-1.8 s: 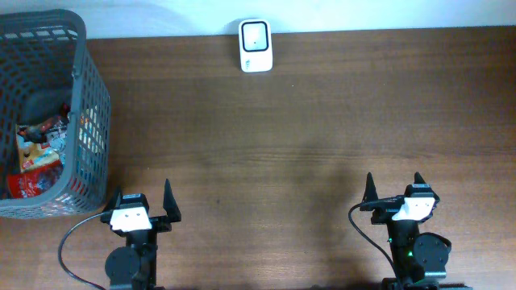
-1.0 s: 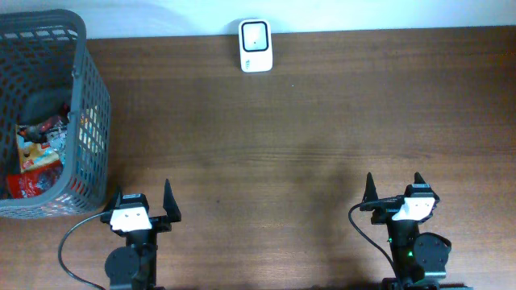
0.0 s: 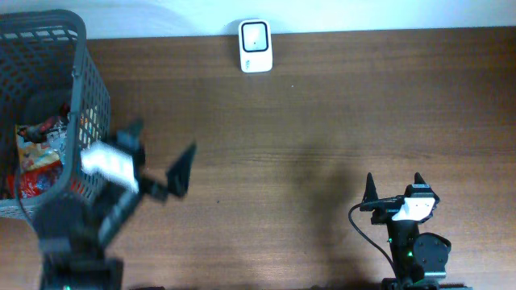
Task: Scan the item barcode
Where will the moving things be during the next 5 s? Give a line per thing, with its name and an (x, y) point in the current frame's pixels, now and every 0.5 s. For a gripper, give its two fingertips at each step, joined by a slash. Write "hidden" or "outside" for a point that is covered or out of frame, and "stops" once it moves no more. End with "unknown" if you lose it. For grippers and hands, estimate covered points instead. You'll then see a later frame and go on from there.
teal mouthwash bottle: (58, 143) (58, 143) (58, 143) (58, 143) (60, 150) (35, 102) (48, 68) (207, 86) (301, 102) (322, 109) (322, 109)
robot's left gripper: (140, 126)/(190, 148) (108, 50)/(159, 53) outside/(3, 85) (31, 149)/(71, 127) (59, 157)/(78, 146) (56, 145)/(68, 138) outside/(13, 38) (226, 43)/(238, 47) (316, 97)/(325, 103) (313, 90)/(343, 111) (207, 35)/(249, 47)

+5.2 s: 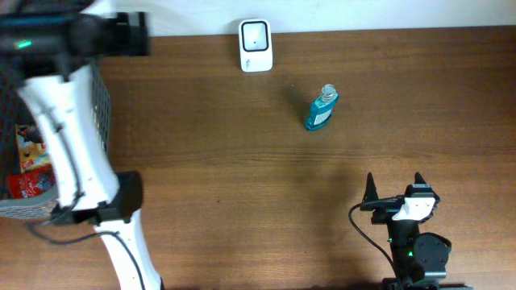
small orange box: hidden hidden hidden hidden hidden (65, 168) (176, 126) (245, 105) (252, 114) (258, 123) (268, 119)
robot's left gripper: (96, 33)/(146, 33) outside/(22, 89) (28, 175)/(57, 142) (42, 208)/(64, 174) (61, 200)/(66, 192) (26, 147)/(27, 145) (145, 34)/(147, 33) (266, 110)/(268, 110) (265, 116)/(270, 117) (241, 124)/(241, 124) (273, 115)/(273, 115)

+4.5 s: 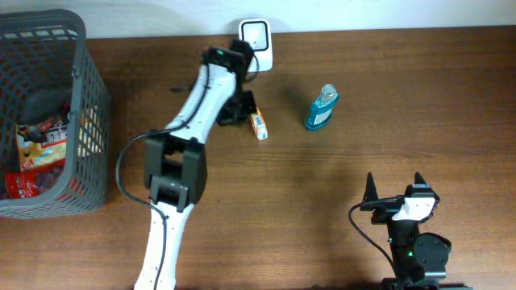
small orange box: (258, 123) (268, 119) (278, 114) (284, 111) stops
red candy bag: (39, 181) (39, 181) (39, 181) (39, 181) (39, 181) (39, 181) (63, 97) (151, 69) (258, 124) (264, 133) (264, 133)
robot's left gripper: (241, 124)/(241, 124) (273, 115)/(273, 115) (106, 49)/(147, 29) outside/(28, 98) (43, 182)/(66, 150) (54, 182)/(58, 177) (11, 97)/(14, 88) (186, 51)/(194, 46) (261, 127)/(269, 126) (217, 65)/(259, 60) outside/(28, 45)

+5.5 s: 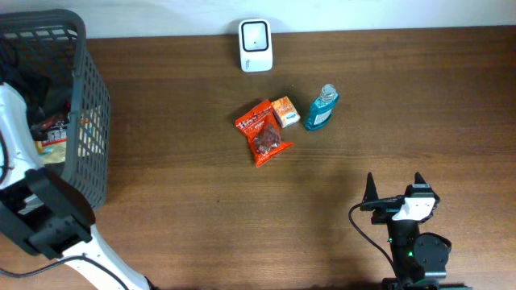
small black and red packet: (45, 126) (45, 126) (45, 126) hidden hidden hidden hidden hidden hidden (143, 16) (230, 122)
robot's left gripper: (27, 130)/(41, 92) (43, 141)/(54, 106) (36, 148)/(47, 130) (32, 137)/(67, 122) (47, 128)/(86, 132) (50, 145)/(68, 150) (52, 136)/(86, 140) (59, 147)/(75, 146) (34, 104)/(45, 101) (146, 19)/(154, 18) (227, 119)/(238, 120)

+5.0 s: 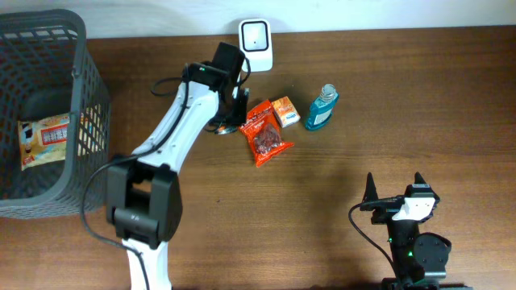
small orange box: (285, 111) (285, 111) (285, 111) (294, 111) (302, 111) (306, 110) stops
red candy bag: (264, 133) (264, 133) (264, 133) (267, 130) (272, 128) (277, 127) stops
small black and red packet: (230, 122) (235, 135) (232, 133) (240, 124) (247, 118) (250, 117) stops
pale yellow snack bag: (54, 140) (54, 140) (54, 140) (54, 140) (54, 140) (54, 140) (54, 141) (56, 143) (56, 150) (54, 148) (70, 137)
grey plastic basket: (47, 115) (47, 115) (47, 115) (47, 115) (47, 115) (47, 115) (46, 115) (45, 111) (44, 109) stops
robot's left gripper: (227, 119)/(238, 120) (236, 129)/(255, 130) (239, 109)/(251, 111) (225, 139)/(225, 139) (241, 125)/(243, 125) (16, 36)/(66, 14) (42, 119)/(62, 86) (61, 154)/(77, 123) (63, 155)/(76, 138) (55, 165)/(77, 136) (68, 146)/(68, 146)

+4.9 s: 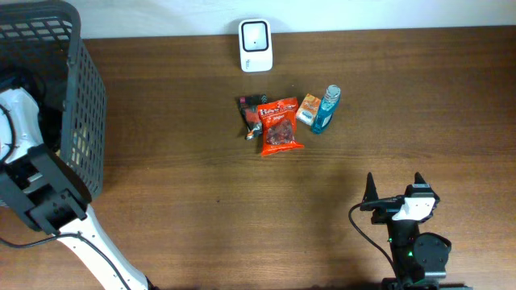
pale yellow snack bag: (53, 147) (136, 96) (205, 86) (235, 140) (228, 141) stops
robot's left gripper: (69, 148)/(69, 146) outside (228, 95)/(229, 94) (230, 124)/(266, 127) (171, 63)/(217, 57) (33, 96)/(33, 96) (18, 170)/(18, 170) (15, 190)/(15, 190) (4, 161)/(10, 147) (109, 95)/(145, 75) (110, 94)/(147, 76)

